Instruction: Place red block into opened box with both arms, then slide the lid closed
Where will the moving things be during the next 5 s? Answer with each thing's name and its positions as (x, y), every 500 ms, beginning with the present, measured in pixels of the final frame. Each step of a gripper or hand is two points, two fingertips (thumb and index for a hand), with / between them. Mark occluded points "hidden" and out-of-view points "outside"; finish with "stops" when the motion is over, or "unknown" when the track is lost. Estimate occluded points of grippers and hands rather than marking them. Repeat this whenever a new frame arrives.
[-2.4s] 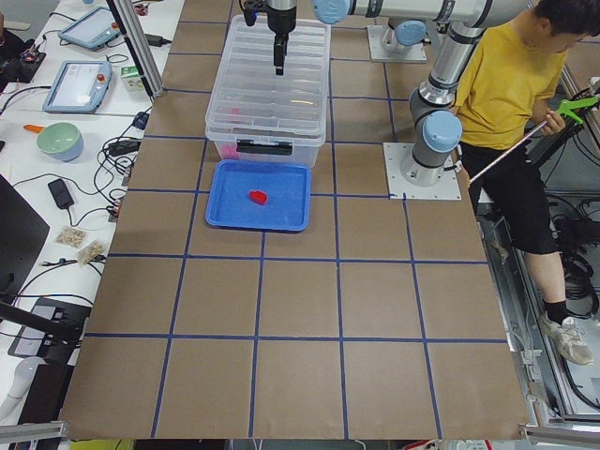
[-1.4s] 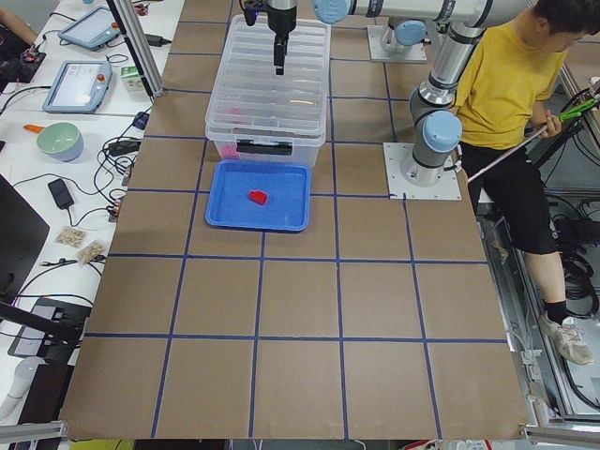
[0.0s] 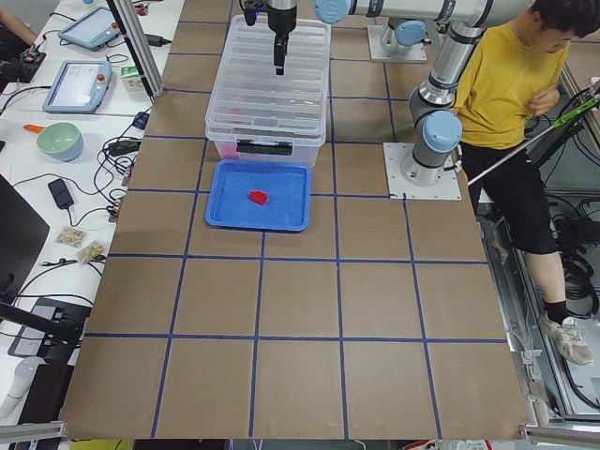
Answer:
clear ribbed box lid: (272, 75) (272, 74) (272, 73) (272, 71) (272, 69) (273, 64) (273, 59) (274, 53) (275, 48) (275, 43) (276, 41)
green-handled reacher stick: (530, 142) (530, 142) (530, 142) (530, 142) (530, 143) (530, 143) (528, 145) (518, 154) (502, 169) (486, 184) hidden
human hand on the left: outside outside outside outside (470, 179)/(467, 189) (470, 179)/(468, 189) outside outside outside (485, 163)/(475, 178) outside
human hand on the right: (535, 97)/(530, 106) (551, 77)/(552, 78) (565, 58)/(573, 51) outside outside outside (527, 142)/(533, 155) (525, 145)/(530, 157) (521, 151)/(523, 161) (518, 157)/(517, 165) (524, 134)/(522, 138)
robot's right gripper: (281, 19)/(281, 7) (281, 23)/(280, 11) (280, 25)/(280, 13) (280, 24)/(280, 12) (280, 23)/(279, 11) (280, 20)/(277, 8) (279, 15)/(276, 3) (278, 10)/outside (279, 5)/outside (279, 2)/outside outside

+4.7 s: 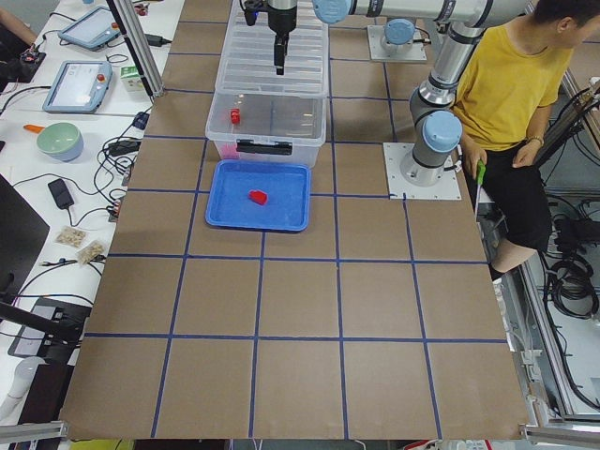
red block: (258, 197) (258, 197) (258, 197) (258, 197) (258, 197) (258, 197) (258, 197) (258, 197) (258, 197) (257, 191) (255, 182)
green-handled reacher stick: (478, 191) hidden hidden hidden hidden hidden (597, 148) (596, 150) (596, 149) hidden hidden
human hand on the left: (485, 163)/(475, 178) outside outside outside outside outside (596, 154)/(584, 171) (593, 155)/(579, 171) (594, 153)/(579, 170) outside outside
human hand on the right: (517, 159)/(514, 167) (530, 112)/(529, 115) (543, 65)/(545, 63) (549, 41)/(553, 37) outside outside outside outside outside outside outside
robot's left gripper: (280, 75)/(284, 57) (280, 75)/(284, 57) (280, 75)/(284, 57) (279, 77)/(283, 59) (271, 112)/(280, 92) (255, 164)/(268, 143) (248, 195)/(263, 175) (252, 202)/(265, 181) (254, 205)/(266, 183) (257, 205)/(265, 188) (255, 199)/(259, 191)
robot's right gripper: (279, 1)/outside outside outside outside outside outside outside stops

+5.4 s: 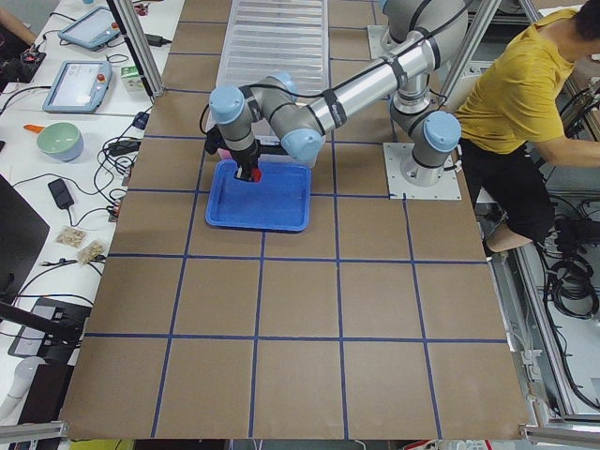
red block: (253, 174) (264, 133) (272, 109) (276, 117) (280, 126) (283, 131) (284, 134) (285, 137) hidden hidden hidden
robot's left gripper: (252, 179)/(256, 171) (257, 122)/(260, 113) (273, 114)/(275, 106) (278, 124)/(280, 116) (281, 133)/(282, 126) (283, 138)/(284, 131) (284, 141)/(285, 134) (286, 143)/(287, 136) (283, 143)/(284, 131) (276, 131)/(278, 112) (272, 88)/(275, 69)

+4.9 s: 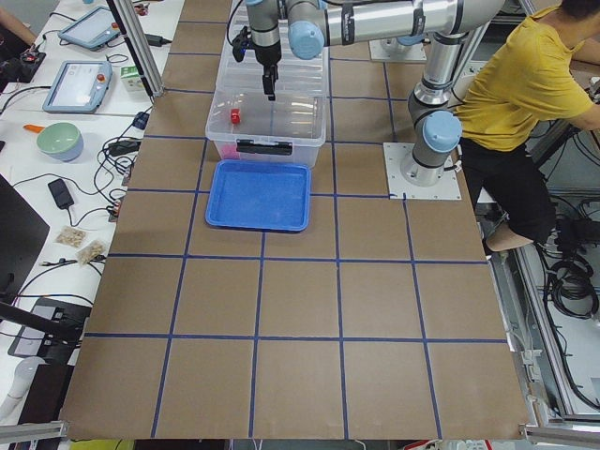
clear ribbed box lid: (276, 40) (276, 40) (276, 40) (276, 40) (276, 40) (276, 40) (275, 45) (274, 51) (274, 57) (273, 65) (273, 69)
green-handled reacher stick: hidden hidden hidden hidden hidden hidden hidden hidden (586, 134) (584, 132) (553, 161)
human hand on the left: outside outside outside outside outside outside outside outside (562, 134)/(553, 146) (559, 132)/(551, 144) (538, 146)/(530, 157)
human hand on the right: outside outside outside outside outside outside outside outside outside (543, 67)/(544, 82) (535, 85)/(534, 99)
robot's left gripper: (273, 101)/(276, 81) (277, 77)/(281, 59) stops
robot's right gripper: outside outside outside outside outside outside outside (285, 1)/outside (285, 9)/outside (283, 16)/(282, 5) (284, 20)/(282, 9)

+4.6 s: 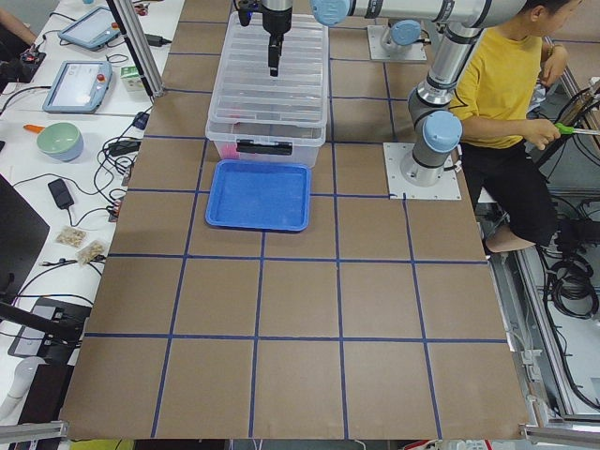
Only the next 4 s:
green-handled reacher stick: (583, 131) (546, 167) (510, 203) (490, 219) (488, 216) stops
human hand on the left: (559, 131)/(550, 143) (534, 149)/(525, 160) (509, 166)/(500, 176) (496, 177)/(487, 185) (495, 180)/(487, 188) stops
human hand on the right: (543, 67)/(544, 82) (534, 89)/(532, 102) (525, 111)/(520, 122) (527, 110)/(524, 117) (540, 87)/(545, 87) (553, 64)/(565, 57) (556, 62)/(568, 55) (560, 60)/(571, 52) (562, 59)/(572, 51)
robot's right gripper: (283, 17)/(282, 6) (284, 20)/(282, 9) (284, 21)/(282, 10) (283, 21)/(281, 11) (277, 7)/outside outside outside outside outside

